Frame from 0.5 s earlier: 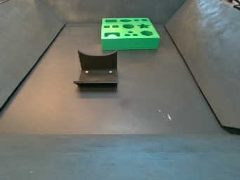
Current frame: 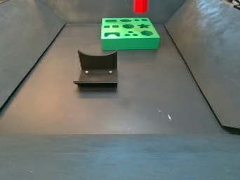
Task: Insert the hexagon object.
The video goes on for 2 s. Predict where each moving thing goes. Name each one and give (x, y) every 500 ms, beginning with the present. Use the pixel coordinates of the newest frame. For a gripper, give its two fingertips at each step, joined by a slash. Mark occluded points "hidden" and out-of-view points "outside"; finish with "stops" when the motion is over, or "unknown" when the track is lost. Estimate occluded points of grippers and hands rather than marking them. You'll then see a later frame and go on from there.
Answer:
red hexagonal peg: (141, 1) (147, 14) (149, 20) (149, 20) (148, 28)
robot gripper: outside (141, 9)/(155, 9) (142, 15)/(155, 16) (142, 17)/(155, 17) (142, 24)/(155, 25)

